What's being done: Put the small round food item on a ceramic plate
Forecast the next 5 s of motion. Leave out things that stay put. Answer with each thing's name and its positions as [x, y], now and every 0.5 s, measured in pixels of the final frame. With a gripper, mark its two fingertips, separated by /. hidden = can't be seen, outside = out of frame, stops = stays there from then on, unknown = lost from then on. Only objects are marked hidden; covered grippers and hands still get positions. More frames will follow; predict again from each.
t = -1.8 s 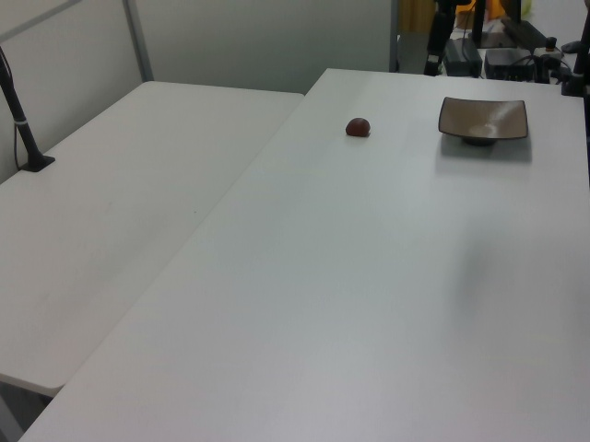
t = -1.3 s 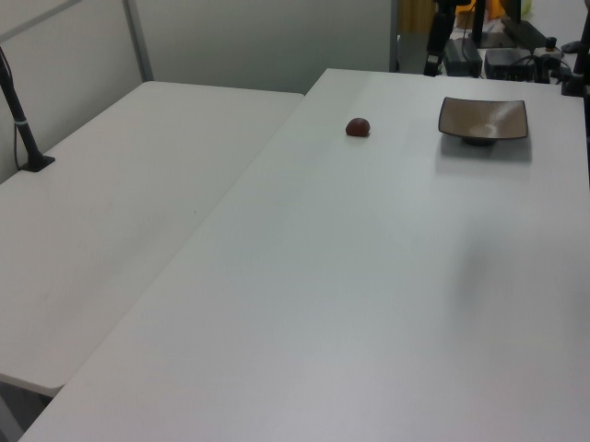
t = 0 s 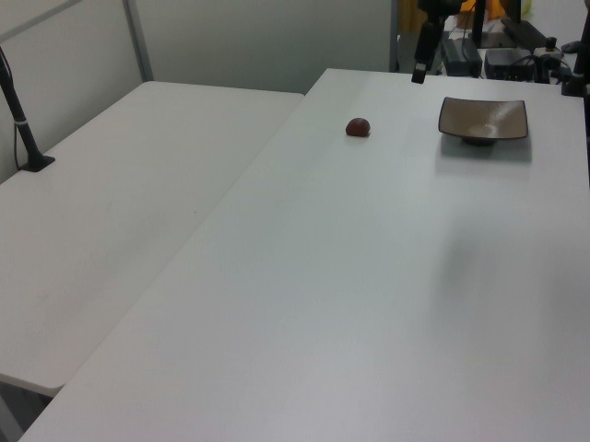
small round brown food item: [358, 127] [358, 127] [358, 127] [358, 127] [358, 127] [358, 127] [358, 127] [358, 127] [356, 128] [354, 114] [368, 81]
gripper: [426, 71]/[419, 83] [411, 56]/[399, 68] [389, 49]/[373, 60] [378, 56]/[361, 68] [367, 75]/[350, 88] [361, 96]/[346, 111] [362, 111]/[348, 127] [361, 120]/[348, 137] [357, 126]/[350, 135] [353, 118]/[349, 123] [361, 80]/[357, 84]

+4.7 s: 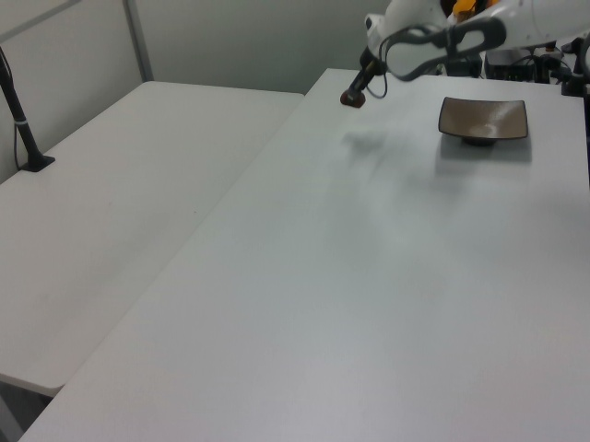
small round brown food item: [353, 99] [381, 64] [424, 70] [462, 75] [482, 87] [486, 107] [479, 123] stops
gripper: [352, 99]/[348, 103] [378, 64]/[374, 68] [419, 68]/[417, 73] [460, 75]/[459, 79] [484, 86]/[485, 90] [482, 106]/[482, 111] [477, 121]/[476, 128] [477, 114]/[476, 129] [485, 50]/[485, 63] [487, 10]/[478, 16] [458, 34]/[447, 41]

